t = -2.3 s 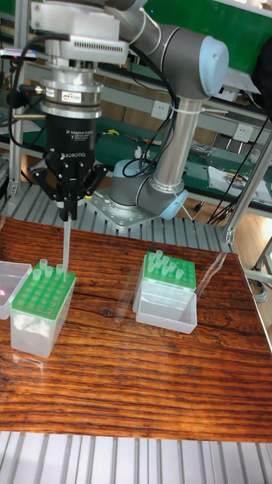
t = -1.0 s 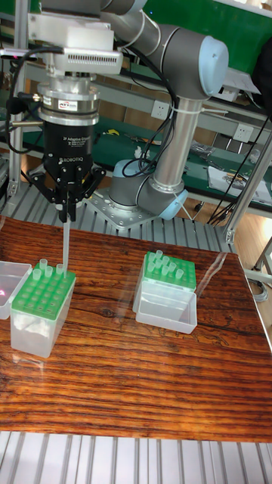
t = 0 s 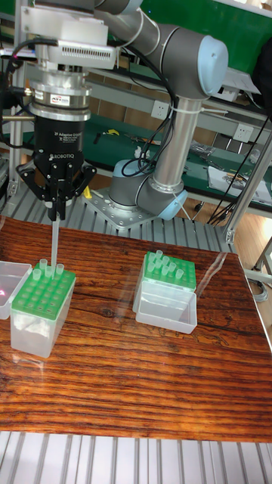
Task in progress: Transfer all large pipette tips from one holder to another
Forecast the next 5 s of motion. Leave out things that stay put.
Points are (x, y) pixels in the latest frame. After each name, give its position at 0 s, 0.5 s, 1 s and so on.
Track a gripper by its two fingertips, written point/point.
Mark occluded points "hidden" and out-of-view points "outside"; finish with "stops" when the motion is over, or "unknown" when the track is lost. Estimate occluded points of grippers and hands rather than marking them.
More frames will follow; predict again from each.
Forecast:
clear large pipette tip: (55, 245) (45, 248) (36, 251) (33, 253) (39, 252) (48, 248) (56, 244) (62, 242) (53, 246) (39, 251) (33, 252)
black two-finger gripper: (52, 220)/(62, 219) (44, 222)/(53, 222) (35, 225)/(45, 224) (33, 227)/(43, 226) (39, 225)/(48, 224) (47, 222)/(57, 221) (56, 218)/(65, 218) (60, 216)/(71, 216) (50, 220)/(61, 220) (36, 225)/(47, 225) (30, 226)/(41, 226)

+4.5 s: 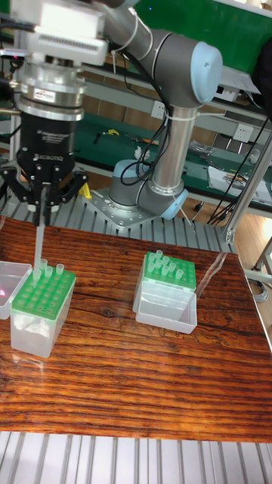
clear large pipette tip: (39, 251) (33, 252) (30, 254) (31, 256) (31, 256) (32, 261) (30, 279) (29, 298) (28, 305) stops
black two-finger gripper: (36, 225)/(47, 225) (30, 226)/(41, 226) (27, 227)/(38, 227) (28, 229)/(39, 229) (29, 230)/(39, 230) (28, 231)/(40, 231) (26, 233)/(41, 232) (24, 235)/(42, 234) (37, 239)/(54, 238) (59, 244)/(75, 243) (80, 248)/(94, 247)

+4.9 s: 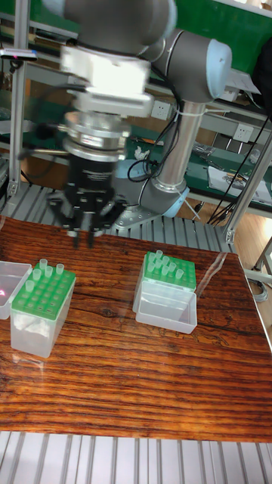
black two-finger gripper: (76, 248)/(91, 248) (96, 247)/(109, 245) (116, 245)/(128, 243) (137, 245)/(148, 242) (163, 247)/(173, 245) (184, 250)/(193, 248) (177, 245)/(186, 243) (178, 250)/(185, 247) (181, 261)/(188, 257) (184, 272)/(190, 266) (182, 275)/(189, 270)

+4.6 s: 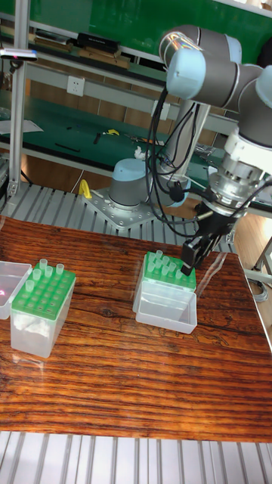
clear large pipette tip: (173, 290) (173, 290) (173, 290) (173, 290) (173, 290) (173, 290) (173, 290) (173, 290) (173, 289) (174, 288) (176, 283)
black two-finger gripper: (185, 274)/(191, 268) (182, 276)/(188, 270) (179, 277)/(185, 271) (176, 278)/(184, 272) (176, 278)/(184, 272) (175, 278)/(184, 272) (176, 278)/(183, 274) (177, 277)/(183, 273) (179, 276)/(184, 272) (180, 274)/(185, 271) (183, 269)/(188, 266)

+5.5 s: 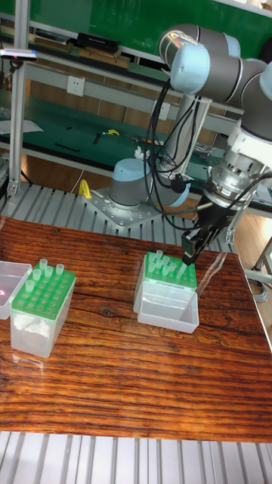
clear large pipette tip: (178, 278) (183, 268) (188, 259) (192, 252) (197, 245) (201, 239) (202, 241) (200, 243) (196, 243) (183, 247) (164, 254)
black two-finger gripper: (186, 264)/(190, 262) (191, 254)/(196, 251) (197, 244)/(202, 242) (202, 235)/(207, 233) (206, 226)/(212, 225) (210, 219)/(217, 219) (211, 218)/(218, 218) (209, 217)/(216, 218) (204, 216)/(212, 217) (192, 221)/(200, 221) (172, 229)/(180, 229)

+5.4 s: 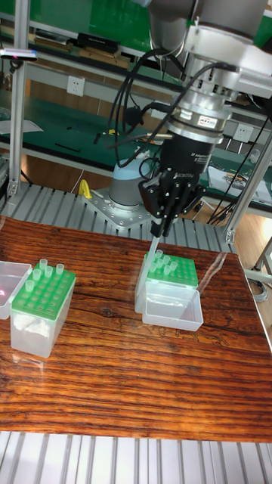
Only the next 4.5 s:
clear large pipette tip: (149, 260) (125, 264) (101, 267) (81, 266) (66, 263) (63, 263) (67, 264) (70, 265) (58, 259) (46, 252)
black two-finger gripper: (156, 236)/(164, 236) (131, 239)/(140, 238) (107, 242)/(116, 240) (86, 240)/(95, 237) (70, 235)/(78, 232) (67, 236)/(76, 233) (69, 236)/(79, 233) (72, 236)/(82, 234) (57, 231)/(68, 230) (43, 226)/(55, 226)

